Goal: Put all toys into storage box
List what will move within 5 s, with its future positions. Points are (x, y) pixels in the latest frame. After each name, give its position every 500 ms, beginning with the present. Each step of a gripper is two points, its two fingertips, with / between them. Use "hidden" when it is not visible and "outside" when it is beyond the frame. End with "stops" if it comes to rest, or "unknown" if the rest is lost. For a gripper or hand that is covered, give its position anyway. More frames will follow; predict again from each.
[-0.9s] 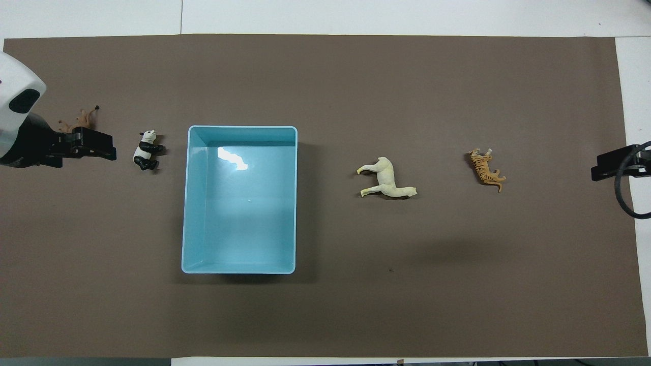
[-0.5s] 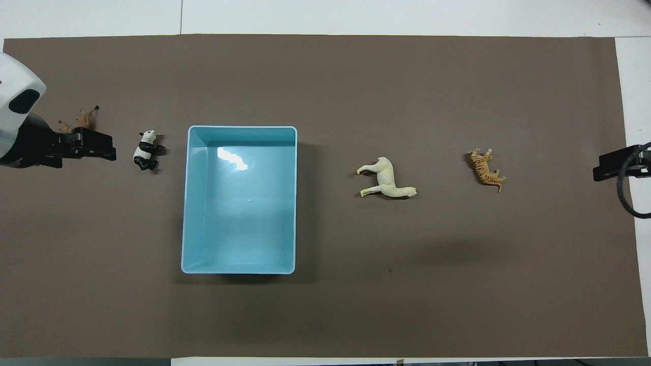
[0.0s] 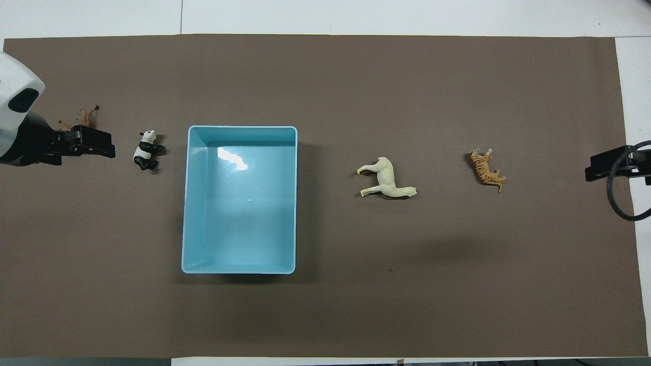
black and white toy panda: (148, 150) (148, 150) (148, 150) (148, 150) (147, 151) (137, 146) (171, 138) (222, 159) (236, 170) stops
orange toy tiger: (486, 170) (486, 170) (486, 170) (486, 170) (486, 169) (485, 168) (489, 154) (480, 151) (363, 184) (250, 216) (242, 229)
robot's left gripper: (109, 151)/(58, 159) (114, 120)/(69, 126) (134, 117)/(96, 120) (157, 135)/(122, 137) (164, 147)/(131, 148) (153, 145)/(132, 146) (166, 120)/(141, 126) (232, 149)/(200, 158) (124, 118)/(79, 118) (56, 112)/(13, 107) (78, 132)/(41, 128)
robot's right gripper: (647, 178)/(591, 175) (577, 160)/(530, 164) (515, 144)/(478, 152) (502, 151)/(468, 159) (502, 160)/(468, 170) (487, 164)/(476, 167) (486, 154)/(475, 157) (498, 140)/(483, 144) (366, 182)/(349, 182) (256, 220)/(240, 220) (266, 223)/(234, 219)

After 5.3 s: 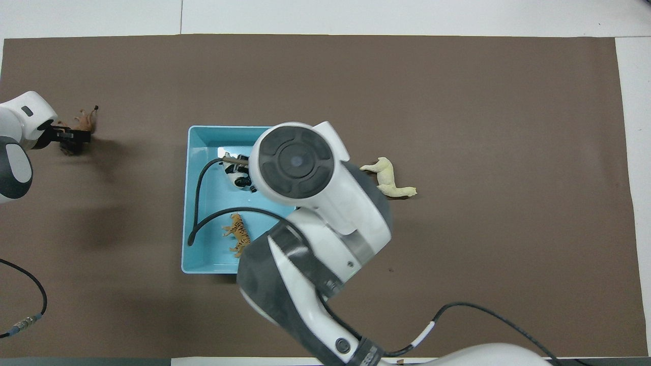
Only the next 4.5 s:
brown toy lion: (76, 132) (83, 128) (127, 106) (215, 156) (219, 177) (221, 192) stops
cream toy horse: (386, 180) hidden (386, 180) (384, 180) (376, 180) (340, 180) (282, 198) (258, 221) stops
robot's left gripper: (81, 134)/(49, 131) (79, 133)/(61, 132) (134, 108)/(113, 112) (223, 151)/(198, 157) (170, 145)/(120, 159) (104, 170)/(47, 181) (96, 190)/(35, 199) (95, 186)/(37, 193) stops
robot's right gripper: (302, 181)/(257, 169) (390, 146)/(349, 143) (405, 165)/(368, 165) (405, 172)/(370, 173) (395, 173)/(369, 174) (359, 171)/(342, 171) (258, 195)/(237, 193) (297, 181)/(251, 168) (489, 102)/(440, 106) (588, 124)/(537, 126)

